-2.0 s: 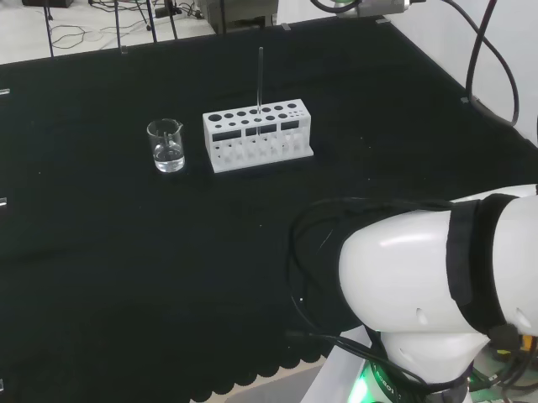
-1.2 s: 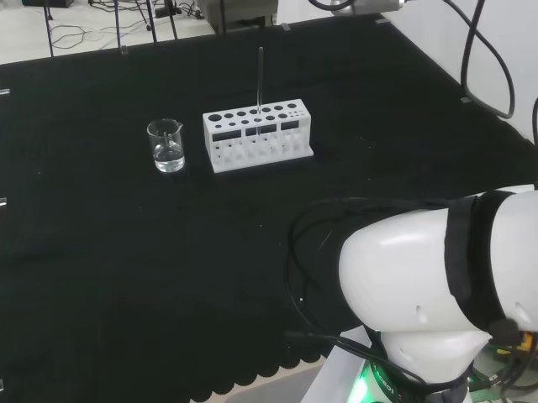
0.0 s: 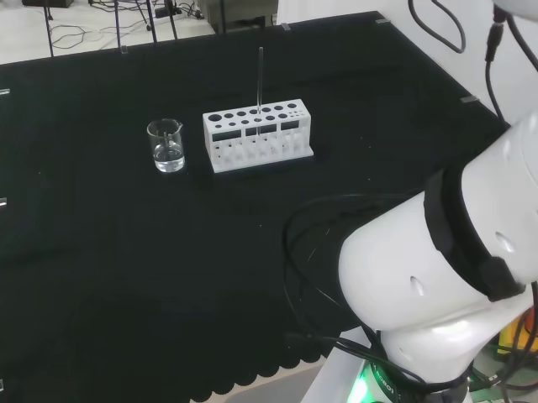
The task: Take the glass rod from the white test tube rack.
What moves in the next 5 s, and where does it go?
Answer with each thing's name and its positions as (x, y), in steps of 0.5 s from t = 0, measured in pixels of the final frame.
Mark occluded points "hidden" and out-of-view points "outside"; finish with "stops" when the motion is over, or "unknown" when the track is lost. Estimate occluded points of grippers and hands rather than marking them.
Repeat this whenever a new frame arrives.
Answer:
robot's hand: outside outside outside outside outside outside (225, 15) (224, 30) (225, 37) (226, 53) (229, 56)

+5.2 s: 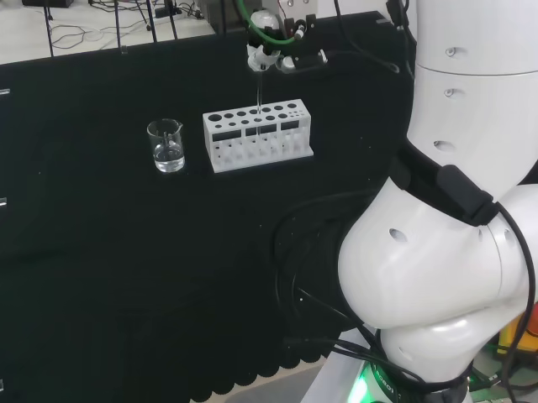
clear glass rod: (260, 100) (258, 100) (259, 100) (257, 101) (255, 101) (252, 102) (252, 102) (252, 102) (254, 94) (256, 83) (254, 68)
robot's hand: (231, 59) (242, 62) (242, 64) (238, 69) (237, 60) (238, 62) (230, 63) (228, 61) (232, 56) (238, 36) (235, 20)

